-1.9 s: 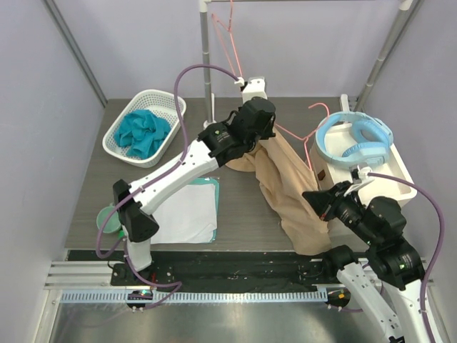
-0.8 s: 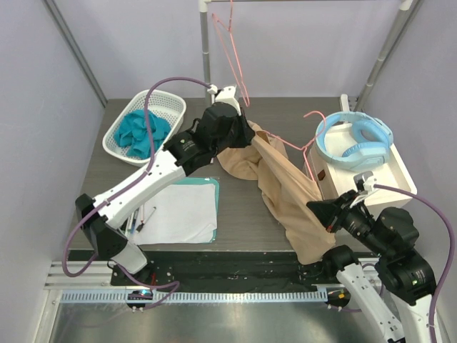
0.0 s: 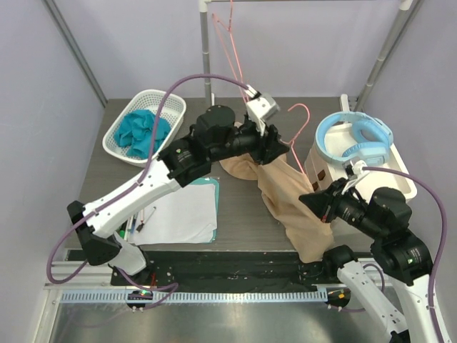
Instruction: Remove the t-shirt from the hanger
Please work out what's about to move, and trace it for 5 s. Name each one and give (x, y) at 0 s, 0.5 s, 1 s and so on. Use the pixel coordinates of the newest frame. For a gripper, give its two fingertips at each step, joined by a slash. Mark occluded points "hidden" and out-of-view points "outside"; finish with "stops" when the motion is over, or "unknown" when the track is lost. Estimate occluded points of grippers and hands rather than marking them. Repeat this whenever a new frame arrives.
tan t-shirt: (283, 192) (283, 192) (284, 193) (285, 196) (289, 194) (294, 190) (296, 191) (299, 191) (298, 193) (290, 196) (286, 195)
pink wire hanger: (287, 160) (286, 162) (285, 164) (286, 163) (282, 161) (278, 158) (275, 159) (277, 161) (279, 161) (284, 170) (294, 169)
robot's left gripper: (280, 137)/(288, 146) (272, 138)/(280, 151) (261, 136)/(271, 153) (274, 143)/(277, 149) (267, 155)/(267, 155) (268, 147)/(268, 148) (265, 149)/(265, 150) (269, 156)/(269, 157) (271, 155)/(271, 156) (266, 138)/(274, 157) (245, 129)/(257, 135)
robot's right gripper: (301, 196)/(302, 195) (301, 196)/(302, 195) (299, 200)/(300, 199) (299, 199)/(300, 199) (292, 183)/(307, 176) (305, 174)/(328, 165) (317, 158)/(338, 149) (281, 149)/(289, 144) (275, 155)/(279, 151) (279, 162)/(280, 162) (295, 156)/(295, 156)

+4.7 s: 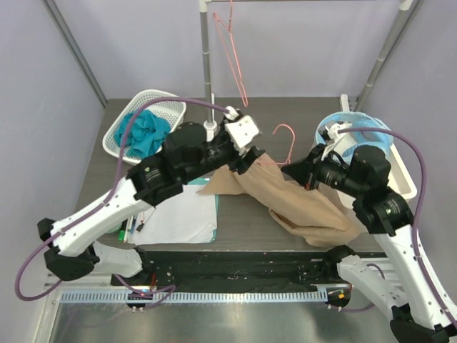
tan t-shirt: (284, 199) (288, 193) (288, 192) (288, 192) (288, 191) (287, 190) (285, 190) (284, 190) (285, 189) (278, 192) (270, 196)
pink wire hanger: (287, 177) (298, 164) (299, 164) (299, 165) (299, 166) (299, 166) (301, 176) (306, 184) (316, 178) (302, 146) (289, 116)
robot's left gripper: (253, 131)/(265, 151) (254, 136)/(265, 138) (252, 139)/(273, 141) (256, 137)/(273, 137) (255, 136)/(273, 136) (263, 132)/(264, 132) (252, 129)/(252, 129) (243, 127)/(243, 127) (245, 129)/(246, 129) (242, 138)/(242, 138) (245, 139)/(245, 139)
robot's right gripper: (284, 167)/(284, 166) (297, 151)/(298, 151) (299, 152)/(299, 151) (298, 152)/(298, 152) (298, 154)/(299, 154) (297, 155)/(298, 154) (306, 171)/(307, 171) (312, 182)/(313, 182) (323, 180)/(323, 179) (299, 145)/(300, 145) (294, 111)/(294, 111)

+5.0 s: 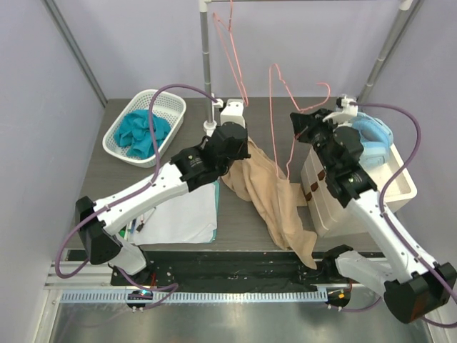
pink wire hanger: (289, 116) (291, 115) (294, 139) (299, 165) (297, 168) (301, 161) (300, 140) (300, 134) (307, 138) (328, 128) (289, 85)
robot's left gripper: (245, 139)/(245, 139) (237, 130)/(239, 131) (238, 135)/(254, 139) (286, 147)/(295, 138) (293, 141)/(294, 139) (298, 135)/(298, 135) (293, 106)/(293, 106) (294, 103)/(294, 103) (303, 108)/(303, 107) (290, 125)/(298, 114) (238, 166)/(252, 167)
robot's right gripper: (294, 114)/(295, 115) (297, 95)/(298, 95) (297, 130)/(297, 130) (299, 161)/(300, 161) (299, 166)/(300, 166) (301, 179)/(325, 173) (315, 191)/(335, 186) (314, 190)/(331, 185) (314, 181)/(315, 181) (322, 170)/(322, 169) (291, 126)/(291, 126)

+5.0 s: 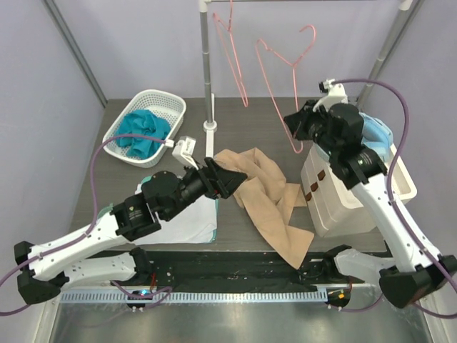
tan t-shirt: (266, 202) (266, 202) (266, 202) (266, 202) (266, 202) (263, 199) (259, 195) (206, 147) (140, 93) (132, 61) (146, 99)
pink wire hanger: (285, 81) (264, 35) (254, 44) (264, 47) (266, 51) (264, 51) (265, 51) stops
robot's left gripper: (231, 172)/(246, 174) (206, 191)/(224, 194) (202, 193)/(226, 193) (224, 201)/(248, 196) (235, 204)/(258, 197) (245, 199)/(247, 198) (241, 181)/(241, 181) (176, 113)/(177, 113) (126, 37)/(127, 36) outside (133, 64)/(134, 64)
robot's right gripper: (288, 118)/(288, 118) (264, 69)/(264, 69) (257, 78)/(258, 78) (263, 93)/(290, 97) (283, 119)/(310, 122) (287, 135)/(313, 135) (289, 147)/(314, 147) (293, 158)/(319, 157) (290, 164)/(315, 163) (281, 170)/(304, 168) (278, 172)/(301, 169)

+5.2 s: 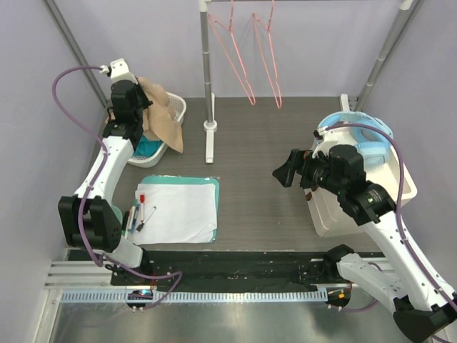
tan t-shirt: (153, 116) (154, 121) (156, 128) (154, 129) (143, 113) (137, 98) (145, 110) (149, 119) (151, 126) stops
robot's left gripper: (139, 91)/(140, 91) (144, 103)/(145, 103) (148, 115)/(149, 115) (138, 120)/(138, 119) (113, 77)/(114, 76) (132, 76)/(133, 76) (138, 82)/(138, 82) (149, 104)/(150, 104) (123, 125)/(128, 118) (122, 133)/(135, 117) (154, 140)/(170, 131)

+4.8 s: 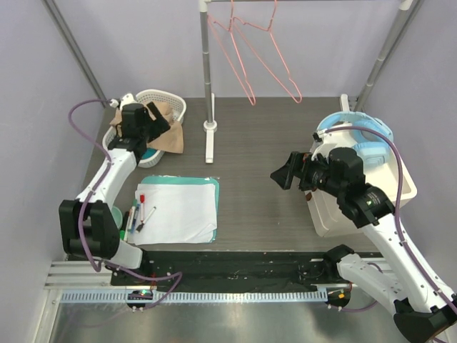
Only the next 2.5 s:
tan t-shirt: (149, 126) (148, 125) (144, 123) (140, 127) stops
robot's left gripper: (149, 133)/(166, 123) (154, 141)/(167, 135) (144, 130)/(144, 130) (137, 150)/(138, 149) (142, 143)/(162, 129) (209, 169)/(231, 168)

